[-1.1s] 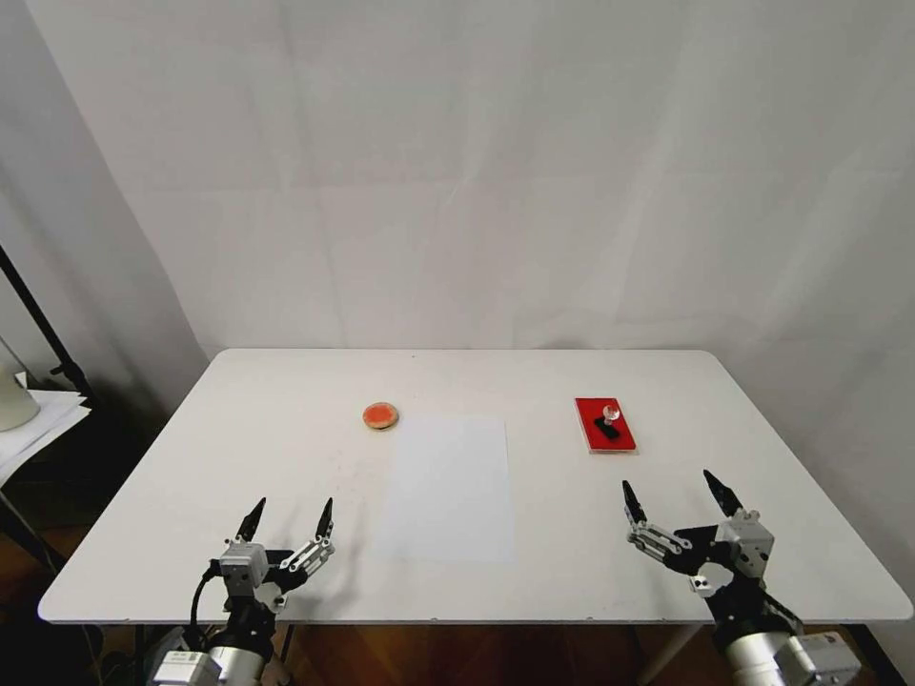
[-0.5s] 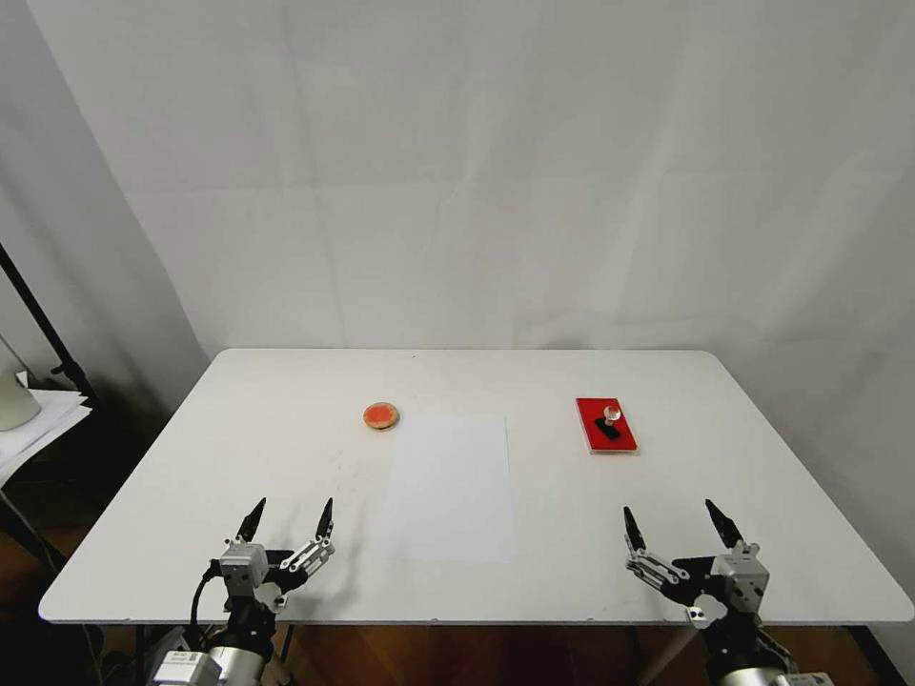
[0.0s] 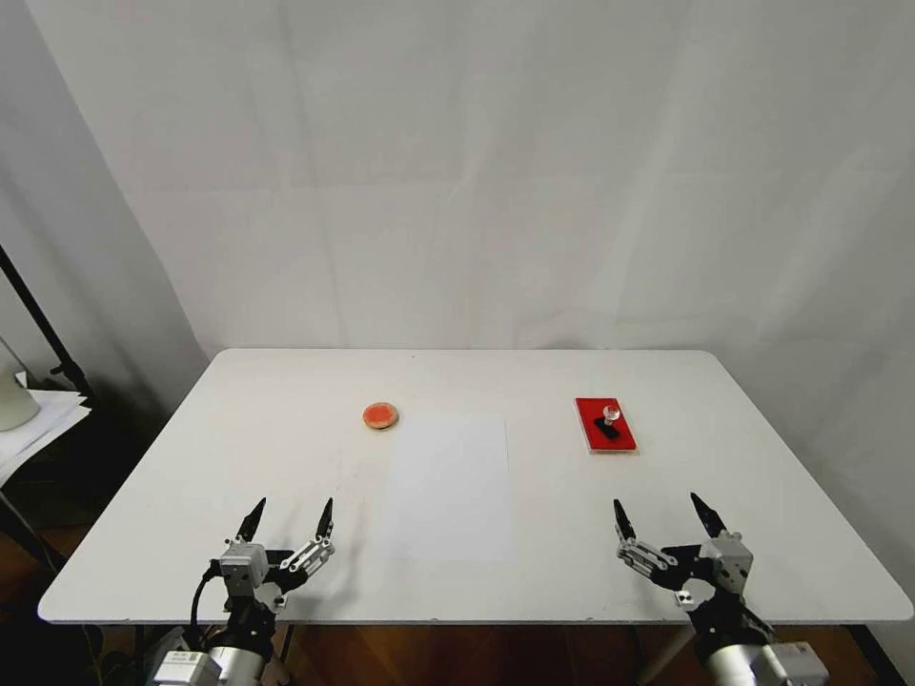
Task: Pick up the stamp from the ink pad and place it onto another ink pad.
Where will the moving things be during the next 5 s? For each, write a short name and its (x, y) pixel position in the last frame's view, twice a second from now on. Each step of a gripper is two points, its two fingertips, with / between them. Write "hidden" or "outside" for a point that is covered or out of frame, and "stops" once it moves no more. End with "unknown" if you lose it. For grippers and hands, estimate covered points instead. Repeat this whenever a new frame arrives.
black stamp with clear knob: (609, 423) (609, 423) (609, 423) (609, 423) (609, 423) (602, 399) (553, 398) (495, 405) (436, 412) (408, 407) (380, 402)
right gripper: (615, 499)/(692, 493) (607, 471)/(669, 465) (599, 444)/(647, 437) (595, 422)/(627, 415) (602, 422)/(616, 418) (595, 399)/(606, 396) (547, 398)/(557, 395) (489, 404)/(498, 400) (430, 410)/(439, 406) (402, 407)/(411, 402) (374, 404)/(383, 398)

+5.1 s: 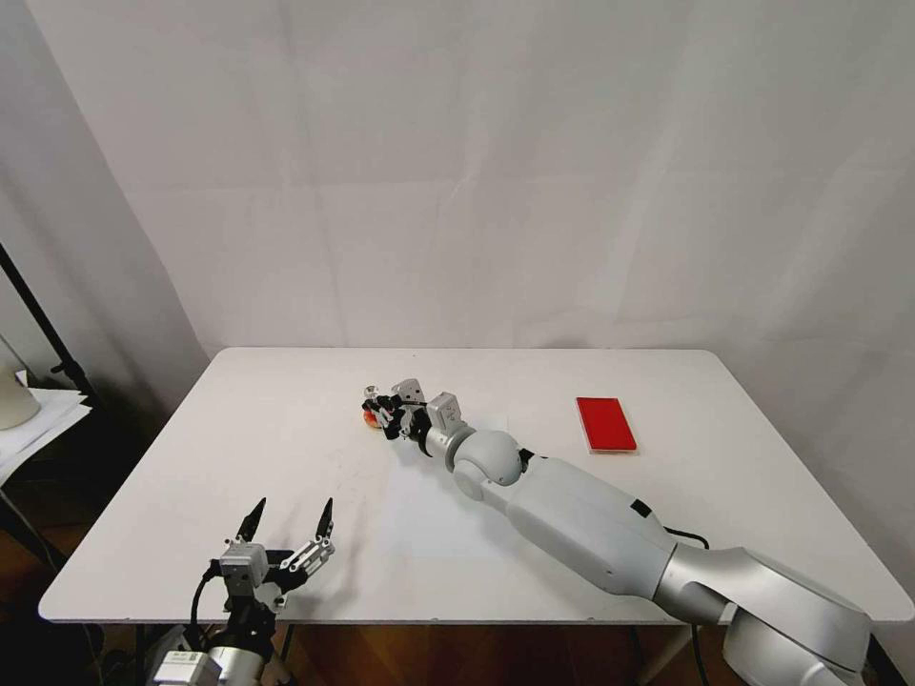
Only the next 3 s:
right gripper: (369, 403)/(377, 397) (371, 407)/(380, 401) (361, 408)/(385, 395) (427, 417)/(469, 397) (513, 428)/(573, 402) (576, 453)/(649, 428) (604, 500)/(684, 486)

